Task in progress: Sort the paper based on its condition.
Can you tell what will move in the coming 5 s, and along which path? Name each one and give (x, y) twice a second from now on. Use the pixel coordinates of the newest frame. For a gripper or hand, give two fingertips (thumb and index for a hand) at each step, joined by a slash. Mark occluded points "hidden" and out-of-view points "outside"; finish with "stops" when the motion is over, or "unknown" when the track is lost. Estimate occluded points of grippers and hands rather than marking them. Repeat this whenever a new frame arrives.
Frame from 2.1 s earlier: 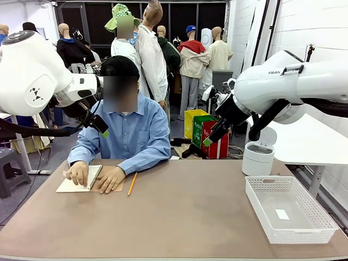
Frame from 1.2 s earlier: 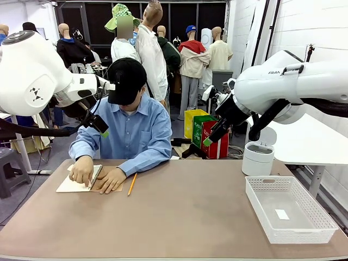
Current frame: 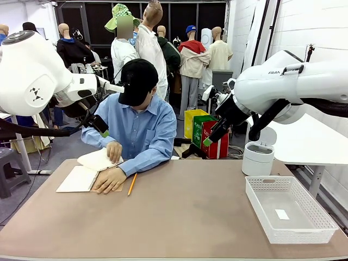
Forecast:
white sheet of paper: (100, 159) (114, 145) (108, 149) (100, 154) (97, 159) (95, 158) (100, 162) (104, 166) (109, 160) (114, 154) (113, 150)
hand on the left: (119, 158)/(114, 163) (125, 136)/(126, 141) (100, 143)/(98, 147) (91, 155)/(88, 158) (90, 156)/(89, 160) (90, 155)/(92, 161) (97, 158)/(99, 163) (103, 160)/(106, 165) (107, 152)/(110, 162) (111, 144)/(113, 159) (111, 140)/(114, 154)
hand on the right: (99, 179)/(94, 189) (99, 179)/(95, 189) (101, 176)/(98, 183) (101, 174)/(99, 181) (101, 167)/(99, 171) (106, 163)/(105, 165) (109, 162)/(106, 167) (112, 161)/(108, 170) (113, 153)/(109, 160) (113, 145)/(110, 150) (113, 142)/(107, 147)

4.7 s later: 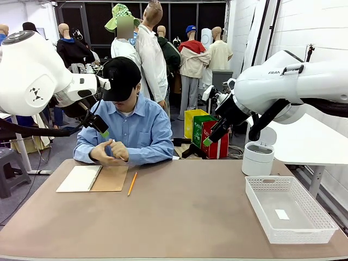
white sheet of paper: (116, 151) (111, 150) (108, 147) (110, 148) (124, 158) (173, 185) (179, 194) (184, 201) stops
orange pencil: (132, 184) (132, 184) (132, 184) (132, 184) (132, 184) (132, 184) (132, 184) (132, 184) (127, 176) (104, 162) (81, 162)
hand on the left: (113, 140)/(115, 158) (109, 141)/(113, 151) (105, 141)/(108, 148) (104, 142)/(100, 155) (109, 147)/(93, 163) (102, 162)/(97, 170) (101, 161)/(98, 167) (100, 159)/(99, 165) (106, 157)/(106, 166) (101, 158)/(100, 166) (87, 167)/(88, 174)
hand on the right: (114, 141)/(111, 146) (112, 142)/(105, 148) (111, 139)/(99, 145) (109, 138)/(100, 143) (115, 148)/(117, 154) (152, 164)/(167, 169) (138, 172)/(150, 176) (126, 178)/(137, 181) (126, 171)/(130, 175) (114, 157)/(114, 164) (101, 159)/(98, 168)
robot's right gripper: (213, 132)/(205, 144) (213, 132)/(205, 144) (213, 132)/(205, 144) (213, 132)/(205, 144) (213, 132)/(205, 144) (213, 132)/(205, 144) (213, 132)/(205, 144) (213, 132)/(205, 144) (211, 136)/(204, 148) (206, 157)/(199, 169) (206, 169)/(198, 182)

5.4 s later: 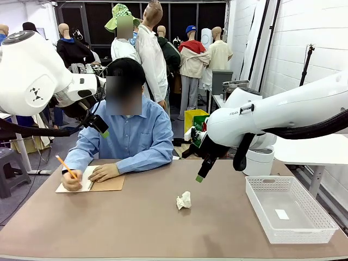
white sheet of paper: (184, 201) (184, 201) (184, 201) (184, 201) (184, 201) (184, 201) (184, 201) (183, 201) (184, 200) (194, 185) (214, 163)
orange pencil: (69, 170) (71, 170) (74, 170) (75, 171) (76, 171) (76, 171) (75, 171) stops
robot's right gripper: (206, 168)/(198, 181) (203, 175)/(195, 187) (194, 187)/(187, 199) (191, 189)/(183, 202) (191, 189)/(183, 202) (190, 192)/(183, 204) (188, 195)/(181, 208) (186, 199)/(181, 208) (184, 203)/(182, 205) (190, 191)/(189, 192) (218, 162)/(218, 162)

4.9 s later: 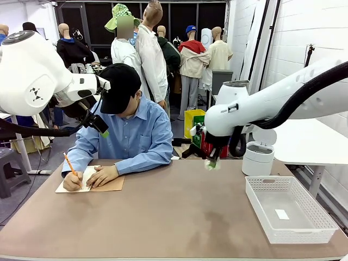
white sheet of paper: (213, 164) (219, 159) (224, 155) (240, 147) (250, 143) (253, 144) (255, 145) (257, 147) (258, 148) (260, 149) (265, 152)
orange pencil: (73, 170) (72, 170) (72, 170) (71, 170) (69, 170) (70, 170) (70, 170) (69, 170) (64, 170) stops
hand on the left: (79, 179)/(81, 185) (79, 179)/(81, 185) (78, 179)/(80, 185) (77, 179)/(79, 186) (76, 179)/(78, 186) (76, 179)/(78, 186) (75, 179)/(77, 186) stops
robot's right gripper: (213, 166)/(212, 166) (224, 157)/(224, 158) (224, 157)/(224, 158) (243, 146)/(242, 147) (252, 141)/(251, 142) (255, 140)/(255, 141) (259, 144)/(259, 145) (260, 147)/(259, 148) (262, 147)/(260, 150) (265, 142)/(259, 151) (265, 136)/(257, 149)

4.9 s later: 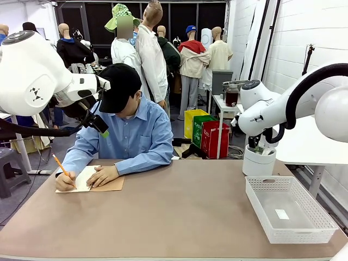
hand on the left: (73, 180)/(75, 187) (73, 180)/(75, 187) (72, 180)/(73, 187) (71, 180)/(73, 186) (69, 180)/(71, 186) (67, 180)/(69, 186) (67, 181)/(69, 187) (67, 180)/(68, 186) (66, 180)/(68, 186) (66, 180)/(67, 186) (64, 180)/(65, 186)
robot's right gripper: (265, 137)/(257, 150) (264, 134)/(256, 147) (262, 134)/(254, 147) (263, 134)/(255, 147) (263, 134)/(255, 147) (249, 131)/(239, 143) (232, 134)/(222, 145) (228, 137)/(218, 148) (227, 137)/(216, 147) (212, 133)/(199, 142) (209, 131)/(196, 140)

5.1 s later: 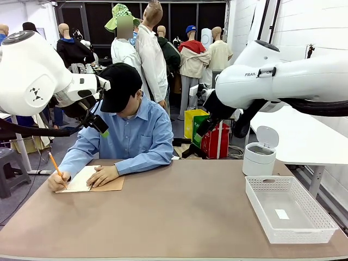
orange pencil: (58, 171) (57, 171) (57, 171) (55, 171) (53, 170) (49, 169) (51, 170) stops
hand on the left: (64, 180)/(65, 187) (63, 180)/(63, 187) (63, 180)/(64, 187) (62, 180)/(62, 187) (58, 180)/(57, 186) (53, 180)/(50, 184) (58, 180)/(59, 186) stops

